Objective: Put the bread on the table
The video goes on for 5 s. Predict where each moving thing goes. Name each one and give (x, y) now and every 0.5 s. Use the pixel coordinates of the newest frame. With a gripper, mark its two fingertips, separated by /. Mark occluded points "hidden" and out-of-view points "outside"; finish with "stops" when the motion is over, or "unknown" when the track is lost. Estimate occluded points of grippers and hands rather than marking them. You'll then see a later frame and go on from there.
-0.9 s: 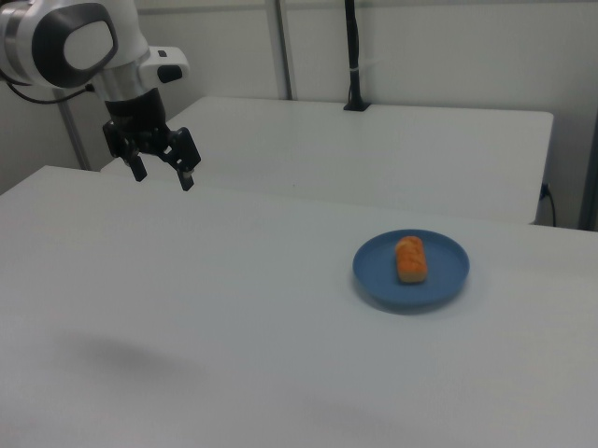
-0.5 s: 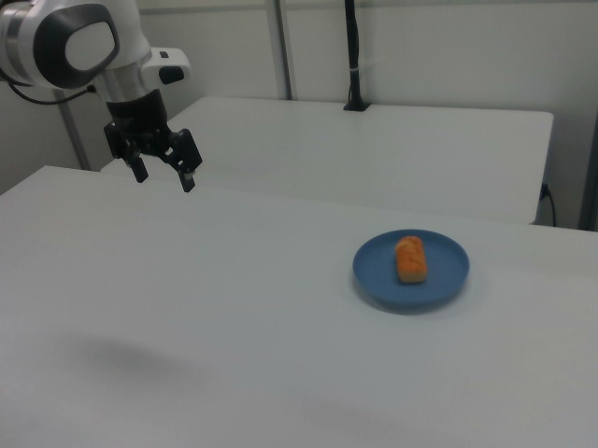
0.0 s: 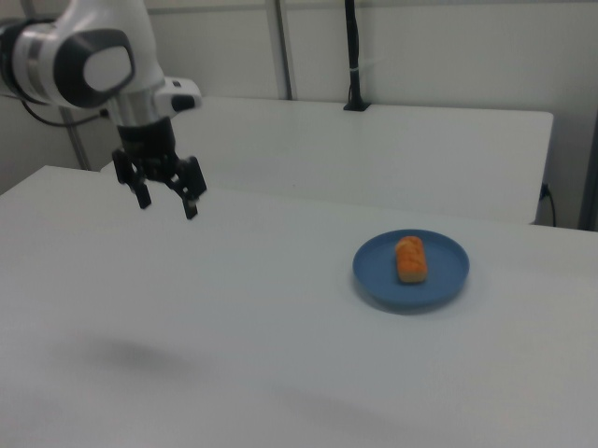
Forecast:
orange bread roll: (411, 259) (411, 259) (411, 259) (411, 259) (411, 259) (411, 256) (412, 249) (399, 243) (341, 246) (283, 248) (248, 251)
gripper: (193, 218)/(150, 209) (269, 254)/(220, 251) (358, 250)/(310, 249) (401, 245)/(357, 242) (424, 252)/(383, 245) (431, 266)/(400, 260) (415, 266)/(409, 265) (413, 238)/(409, 237) (342, 214)/(338, 213) (263, 237)/(260, 236) (244, 253)/(242, 252)

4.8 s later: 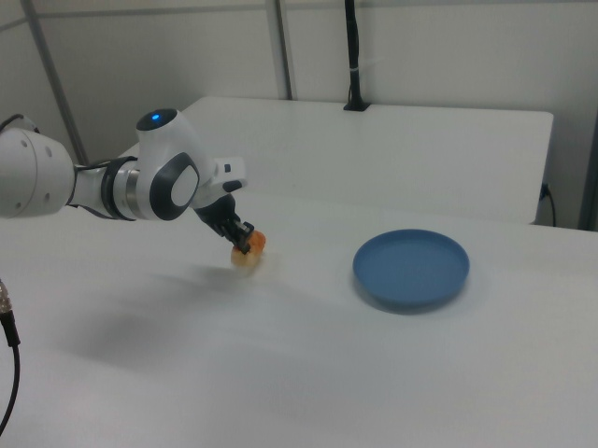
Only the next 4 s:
gripper: (247, 251)/(244, 250) (245, 256)/(241, 254) (249, 259)/(232, 251) (241, 240)/(214, 227) (202, 206)/(175, 190) (153, 189)/(125, 172) (142, 187)/(108, 172) (166, 192)/(126, 182) unknown

